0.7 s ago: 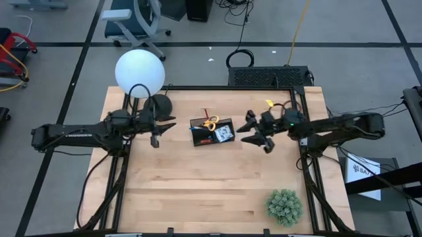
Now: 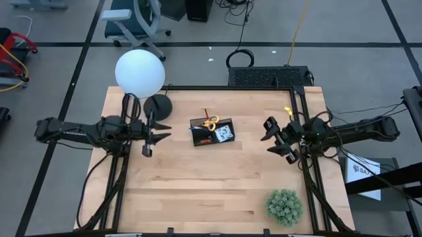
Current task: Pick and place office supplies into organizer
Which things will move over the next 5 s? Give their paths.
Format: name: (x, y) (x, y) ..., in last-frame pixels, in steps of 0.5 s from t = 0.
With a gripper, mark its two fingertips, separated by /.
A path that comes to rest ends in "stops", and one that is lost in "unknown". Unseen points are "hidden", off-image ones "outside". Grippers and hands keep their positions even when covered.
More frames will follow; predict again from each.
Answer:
robot's left gripper: (171, 127)/(171, 133) (169, 132)/(169, 138) (166, 130)/(166, 135) (165, 128)/(165, 134) (162, 126)/(162, 132) (160, 128)/(159, 133) (160, 130)/(160, 135) (164, 131)/(164, 136) (165, 132)/(165, 137) stops
robot's right gripper: (268, 148)/(262, 139) (271, 153)/(264, 144) (268, 150)/(263, 141) (275, 153)/(269, 143) (291, 147)/(285, 137) (300, 153)/(294, 143) (293, 148)/(288, 138) (280, 151)/(275, 142) (260, 140)/(260, 132) (259, 150)/(259, 142) (259, 151)/(259, 143)

